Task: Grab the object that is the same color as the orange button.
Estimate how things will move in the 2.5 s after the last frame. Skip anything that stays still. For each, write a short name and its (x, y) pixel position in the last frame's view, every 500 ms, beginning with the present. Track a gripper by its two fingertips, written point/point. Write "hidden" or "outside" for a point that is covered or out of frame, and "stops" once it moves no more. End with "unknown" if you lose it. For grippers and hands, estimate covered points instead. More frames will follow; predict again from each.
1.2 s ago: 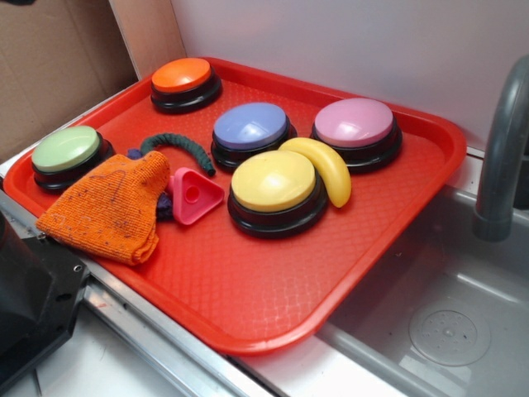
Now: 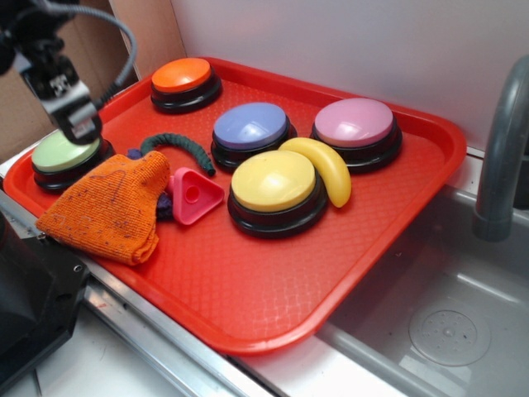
orange cloth: (110, 207) (110, 207) (110, 207) (111, 208) (114, 186) (121, 149)
robot's right gripper: (63, 98)/(91, 128) (92, 155)/(117, 190) (104, 178)/(131, 213) (105, 192)/(123, 212) (106, 193)/(117, 203) (114, 111)/(129, 117)

